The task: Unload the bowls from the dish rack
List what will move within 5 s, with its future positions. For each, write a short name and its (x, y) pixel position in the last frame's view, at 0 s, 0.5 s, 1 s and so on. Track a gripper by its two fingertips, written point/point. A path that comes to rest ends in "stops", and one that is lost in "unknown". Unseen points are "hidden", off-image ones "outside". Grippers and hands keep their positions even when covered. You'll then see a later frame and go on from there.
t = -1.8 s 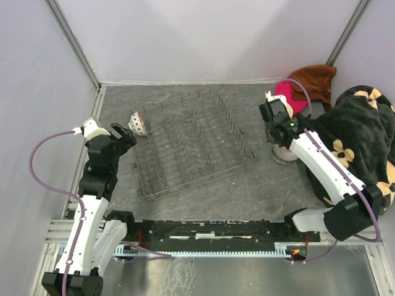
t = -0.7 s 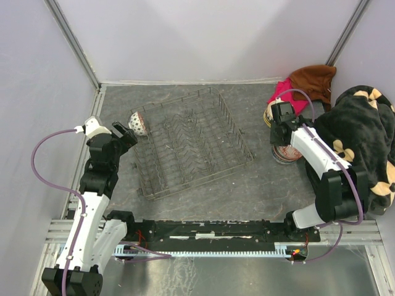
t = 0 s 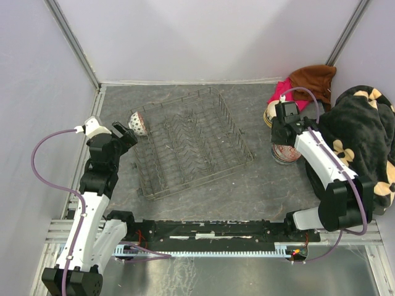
robot's right gripper: (274, 141)/(281, 142) (245, 123)/(256, 123) (172, 111)/(181, 109) (144, 116)/(151, 114) (136, 123)/(142, 121) (136, 127)/(139, 126) (136, 126)/(136, 126) (135, 128)/(135, 128) (136, 130)/(136, 130) (136, 129)/(136, 129) (136, 118)/(136, 118)

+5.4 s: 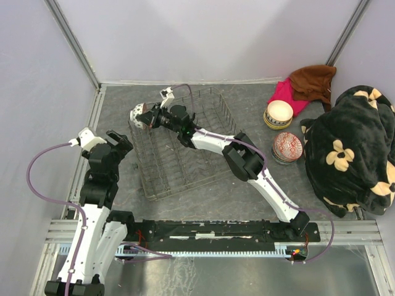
white spotted bowl: (139, 116) (140, 116) (140, 112) (136, 101) (152, 97) (172, 83) hidden hidden (290, 147) stops
robot's left gripper: (108, 148)/(124, 136) (108, 148)/(123, 135) (107, 148)/(122, 135) (107, 148)/(122, 135) (106, 148)/(122, 135) (113, 147)/(128, 134) (120, 144)/(135, 133) stops
robot's right gripper: (138, 116)/(138, 116) (139, 116)/(139, 116) (140, 113)/(140, 113) (134, 100)/(134, 100) (148, 111)/(148, 111) (186, 81)/(186, 81) (256, 106)/(256, 106) (286, 136)/(286, 136) (282, 141)/(282, 141) (279, 143)/(279, 143) (276, 142)/(286, 142)

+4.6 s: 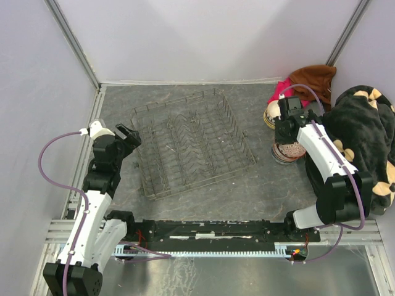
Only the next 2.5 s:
robot's right gripper: (278, 143)/(281, 143) (276, 140)/(288, 141) (276, 133)/(298, 137) (258, 144)/(280, 143) (222, 166)/(241, 155) (195, 187)/(212, 170)

